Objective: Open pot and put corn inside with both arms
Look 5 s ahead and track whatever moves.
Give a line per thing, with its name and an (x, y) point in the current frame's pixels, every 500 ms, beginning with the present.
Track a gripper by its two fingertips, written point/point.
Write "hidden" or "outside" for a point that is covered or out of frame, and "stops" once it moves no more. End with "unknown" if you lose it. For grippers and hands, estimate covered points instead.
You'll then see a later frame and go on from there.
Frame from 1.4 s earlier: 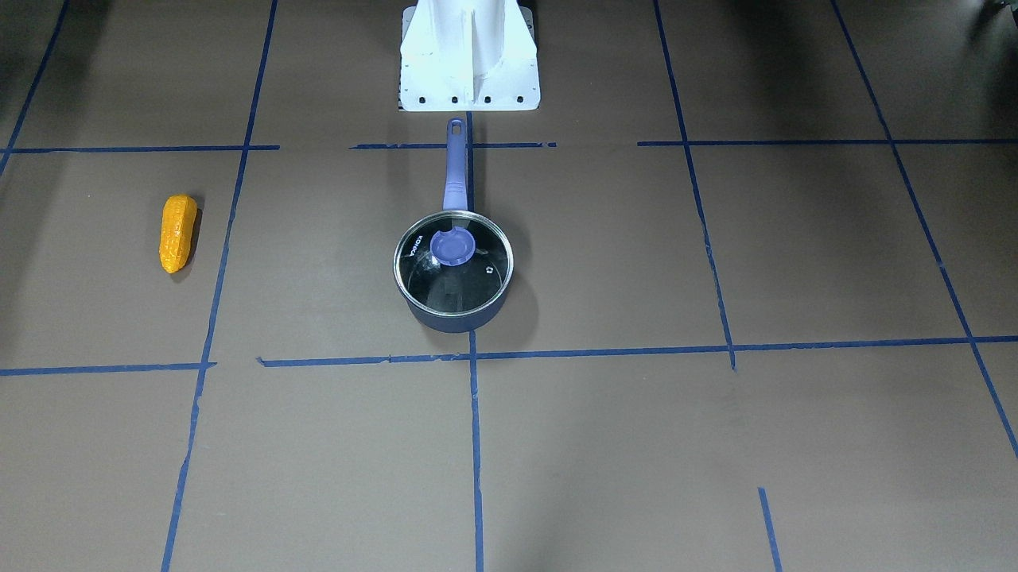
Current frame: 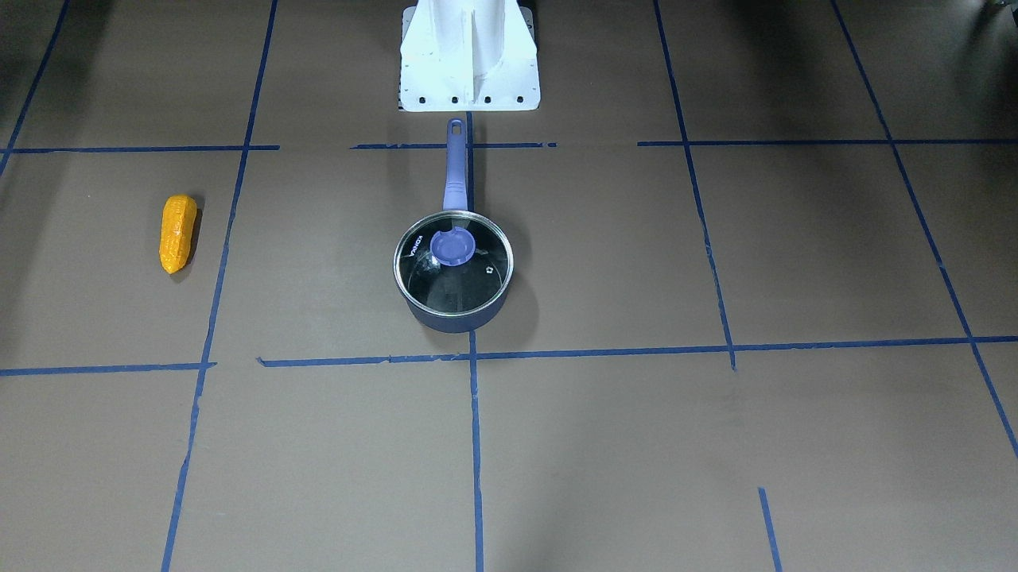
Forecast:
glass lid with blue knob: (453, 262) (453, 262) (453, 262) (453, 262) (453, 262) (453, 262) (453, 262) (453, 262) (453, 262) (453, 262) (489, 259)
robot's left gripper: outside outside/(983, 217) (952, 219)/(879, 205) (764, 186)/(693, 179) (609, 190)/(540, 186) (525, 211)/(456, 211) (494, 230)/(429, 233) (489, 243)/(426, 246) (484, 253)/(423, 256) (480, 249)/(421, 251) (471, 243)/(428, 244)

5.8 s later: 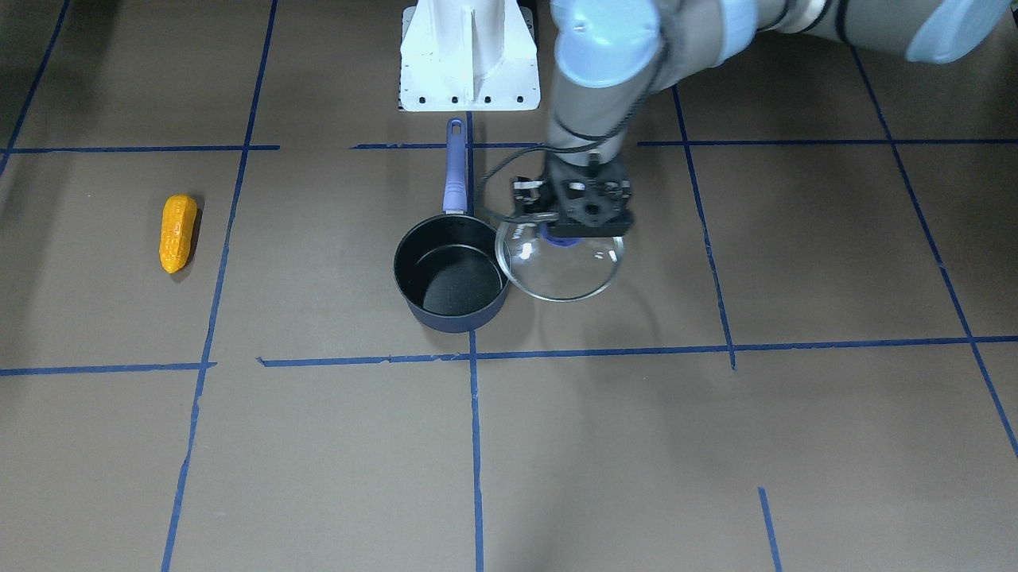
glass lid with blue knob: (560, 254) (602, 262) (632, 268) (637, 273) stops
robot's left gripper: (575, 233)/(531, 234) (651, 234)/(608, 233) (649, 258)/(610, 259) (656, 262)/(618, 263) (661, 265)/(624, 267) (668, 263)/(621, 266) (674, 258)/(619, 262) (688, 240)/(630, 245) (696, 236)/(638, 242) (699, 234)/(640, 239) (705, 226)/(645, 232)
robot's right gripper: outside outside outside outside (32, 249)/outside (68, 249)/(9, 254) (134, 251)/(76, 254) (195, 244)/(140, 245) (202, 231)/(148, 232) (204, 229)/(159, 230) (198, 227)/(176, 228)

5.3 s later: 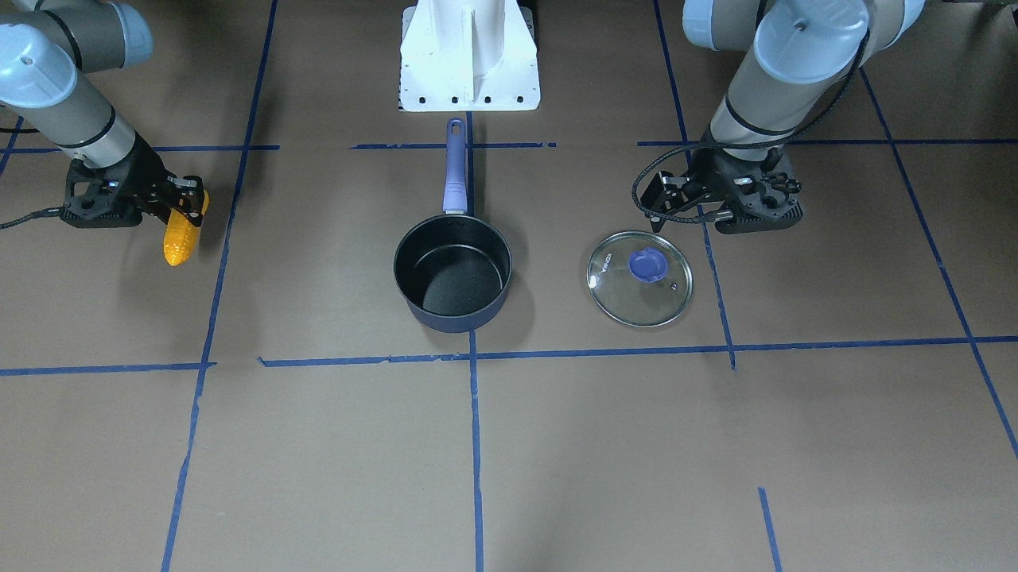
yellow corn cob: (184, 226) (263, 232) (341, 238) (419, 244) (433, 246) (442, 249) (447, 259) (452, 270) stops
robot's left gripper: (717, 223)/(656, 228) (774, 227)/(709, 230) (869, 234)/(800, 231) (982, 232)/(908, 224) outside/(1001, 210) outside outside outside outside outside outside
robot's right gripper: (201, 222)/(179, 223) (237, 219)/(212, 220) (347, 226)/(321, 224) (434, 230)/(410, 227) (452, 230)/(428, 227) (455, 230)/(431, 227) (470, 228)/(421, 224) (447, 236)/(387, 231) (353, 248)/(288, 249) (194, 275)/(124, 281) (11, 287)/outside

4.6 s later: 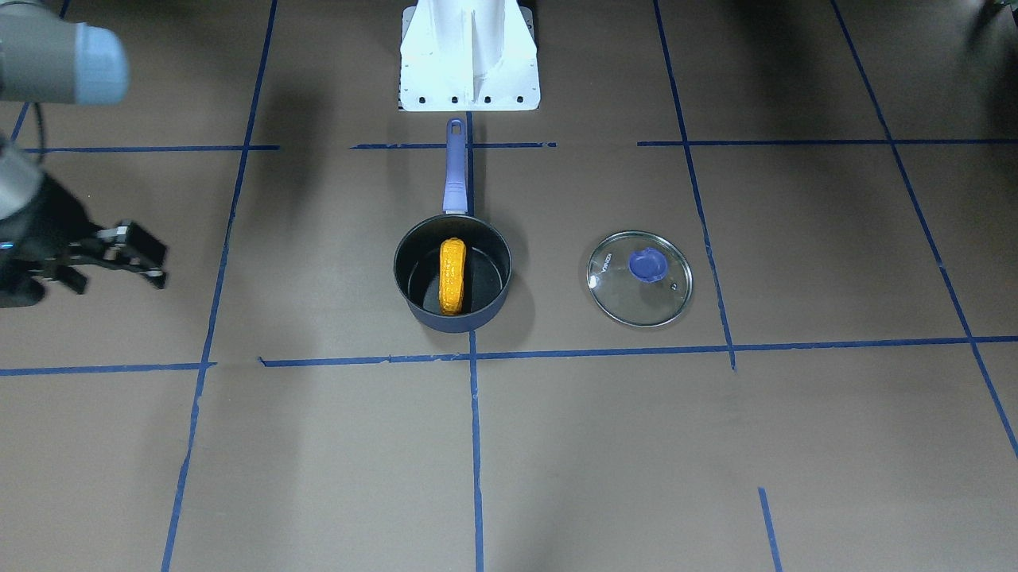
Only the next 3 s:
robot's right gripper: (164, 278)/(92, 285) outside outside outside stops

